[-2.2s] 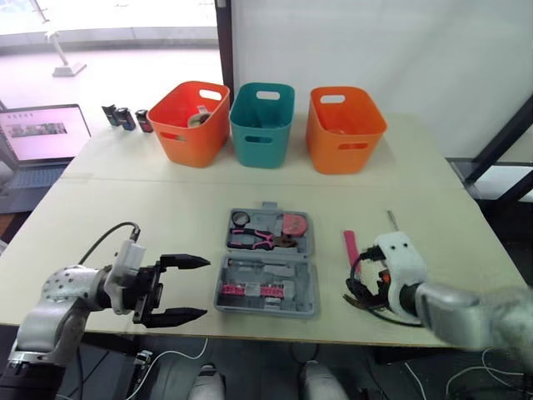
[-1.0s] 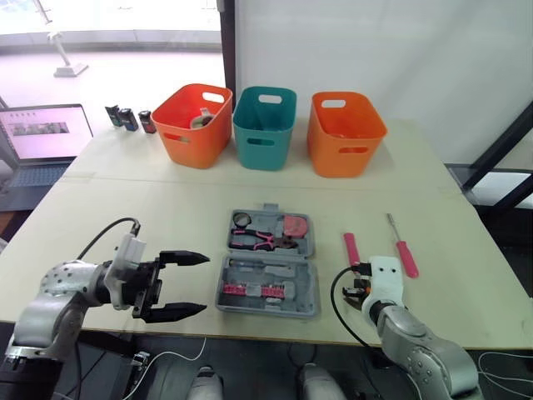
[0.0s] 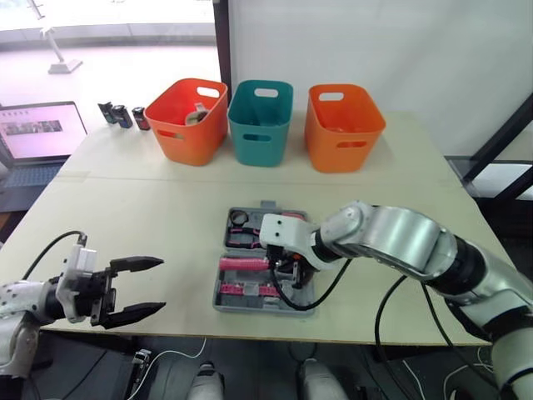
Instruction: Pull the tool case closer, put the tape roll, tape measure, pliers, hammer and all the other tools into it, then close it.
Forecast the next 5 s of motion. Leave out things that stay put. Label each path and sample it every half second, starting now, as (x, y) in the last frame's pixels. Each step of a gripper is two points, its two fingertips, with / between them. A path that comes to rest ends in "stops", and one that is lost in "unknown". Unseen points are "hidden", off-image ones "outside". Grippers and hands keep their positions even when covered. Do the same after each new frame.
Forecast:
pink-handled hammer: (266, 266) (265, 271) (263, 273) stops
left gripper: (164, 262)/(166, 303) (168, 266)/(170, 309) (169, 266)/(172, 310) (171, 266)/(174, 310) (173, 266)/(176, 310) (174, 264)/(177, 308) stops
right gripper: (277, 270)/(280, 263) (277, 272)/(279, 265) (275, 275)/(277, 268) (272, 277)/(274, 270) (270, 278)/(272, 271) (270, 270)/(272, 263) (271, 263)/(273, 255) (271, 259)/(273, 252) (268, 270)/(269, 265) (261, 277)/(262, 273) (257, 278)/(259, 274)

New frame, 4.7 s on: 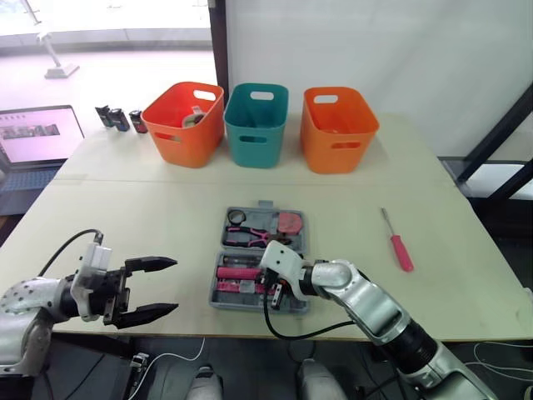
pink-handled hammer: (260, 275) (261, 276) (263, 277) (266, 280) stops
pink-handled screwdriver: (397, 240) (399, 242) (401, 244) (403, 252) (405, 258) (405, 254) (405, 252) stops
gray tool case: (261, 260) (263, 261) (265, 261) (268, 265) (270, 269) (269, 267) stops
left gripper: (177, 262)/(178, 305) (176, 263)/(177, 305) (175, 263)/(176, 306) (175, 263)/(176, 305) (175, 261)/(176, 303) (163, 259)/(167, 298) (134, 257)/(142, 292) (104, 255)/(117, 286) (164, 253)/(170, 292) (214, 243)/(218, 288) (225, 238)/(230, 284)
right gripper: (257, 279)/(258, 275) (257, 277)/(259, 273) (258, 275)/(259, 271) (261, 278)/(263, 273) (265, 281)/(266, 276) (294, 281)/(300, 274) (368, 290)/(386, 277) (442, 299)/(472, 279) (412, 271)/(438, 256) (390, 254)/(410, 245) (393, 250)/(406, 246)

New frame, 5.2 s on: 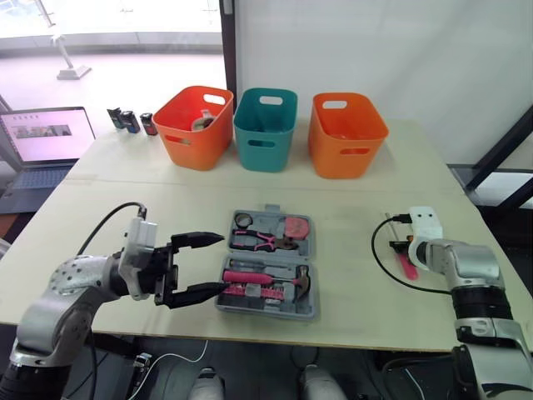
pink-handled screwdriver: (402, 248) (359, 275) (349, 287) (352, 290) (353, 290) (353, 290) (353, 283) (356, 240) (343, 258) (350, 266) (354, 270)
left gripper: (225, 238)/(231, 284) (223, 233)/(228, 278) (224, 230)/(228, 275) (222, 233)/(226, 278) (220, 232)/(225, 277) (217, 231)/(223, 275) (214, 231)/(221, 275) (216, 227)/(223, 271) stops
right gripper: (395, 248)/(405, 245) (350, 274)/(360, 271) (341, 286)/(352, 283) (363, 247)/(385, 226) (356, 254)/(389, 253) (346, 285)/(374, 285) (348, 290)/(360, 289) (347, 242)/(353, 249) (327, 244)/(337, 236) (330, 249)/(349, 243) (340, 261)/(363, 254)

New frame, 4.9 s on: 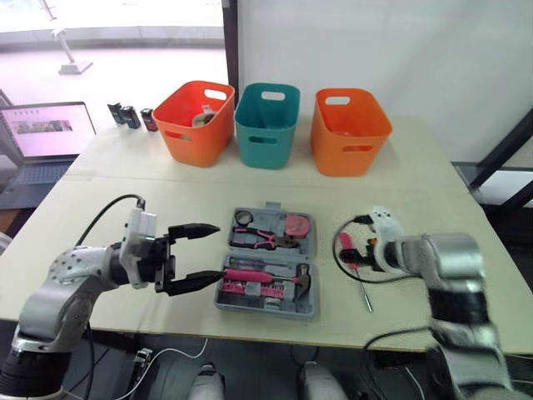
pink-handled screwdriver: (355, 270) (350, 268) (351, 268) (353, 242) (306, 255) (270, 288) (264, 297) (260, 299) stops
left gripper: (220, 228)/(226, 273) (217, 230)/(223, 274) (217, 232)/(222, 275) (212, 231)/(217, 274) (192, 245)/(196, 286) (180, 272)/(177, 317) (181, 276)/(177, 323) (181, 275)/(178, 322) (180, 273)/(178, 321) (181, 270)/(179, 317) (181, 267)/(180, 313)
right gripper: (340, 256)/(362, 249) (339, 282)/(365, 274) (349, 277)/(357, 274) (348, 247)/(355, 243) (303, 261)/(308, 254) (272, 292)/(275, 285) (266, 300)/(268, 293) (255, 308)/(261, 293) (243, 317)/(254, 291) (247, 308)/(253, 292) (250, 298)/(252, 292)

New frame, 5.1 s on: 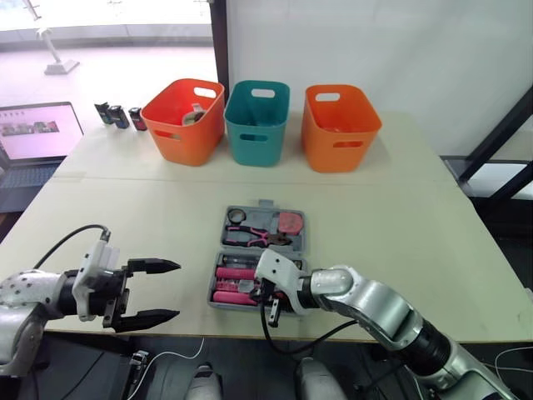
pink-handled hammer: (260, 276) (260, 276) (264, 277) (264, 277) (266, 279) (267, 289) (267, 299) stops
pink-handled screwdriver: (258, 300) (260, 300) (263, 302) (261, 302) (266, 303) (266, 315) (266, 326) stops
gray tool case: (261, 260) (261, 260) (267, 262) (266, 262) (269, 264) (269, 273) (269, 282) stops
left gripper: (182, 267)/(180, 312) (181, 268)/(180, 314) (178, 233)/(195, 258) (211, 242)/(210, 246) (229, 251)/(228, 255) (230, 259)/(229, 263) (231, 267)/(229, 270) (231, 268)/(229, 272) (224, 267)/(223, 271) (206, 268)/(205, 272) (229, 293)/(228, 297)
right gripper: (251, 297)/(252, 292) (253, 294)/(255, 290) (249, 251)/(251, 247) (315, 253)/(316, 249) (309, 258)/(311, 254) (307, 266)/(309, 262) (306, 273)/(308, 269) (304, 274)/(306, 269) (310, 272)/(312, 268) (341, 275)/(343, 270) (336, 272)/(338, 268)

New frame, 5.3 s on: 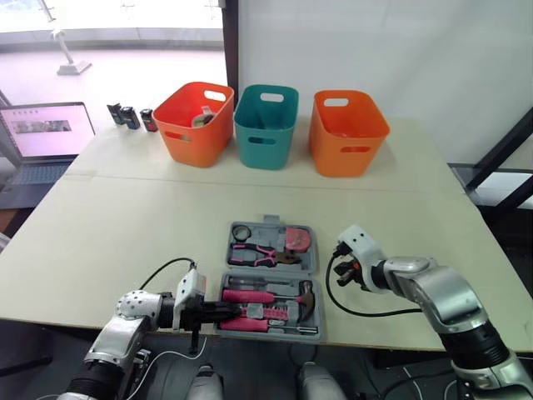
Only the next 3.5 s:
gray tool case: (270, 283) (270, 283) (267, 281) (264, 280) (262, 278) (262, 275) (262, 275) (263, 297)
left gripper: (242, 308)/(242, 312) (245, 307)/(244, 311) (242, 305)/(241, 309) (239, 303)/(238, 307) (237, 302)/(236, 306) (233, 297)/(232, 301) (214, 285)/(213, 289) (173, 276)/(172, 279)
right gripper: (334, 271)/(336, 267) (321, 248)/(321, 244) (315, 245)/(309, 236) (309, 241)/(297, 228) (303, 236)/(288, 221) (300, 230)/(288, 219) (300, 230)/(290, 221) (313, 291)/(310, 264)

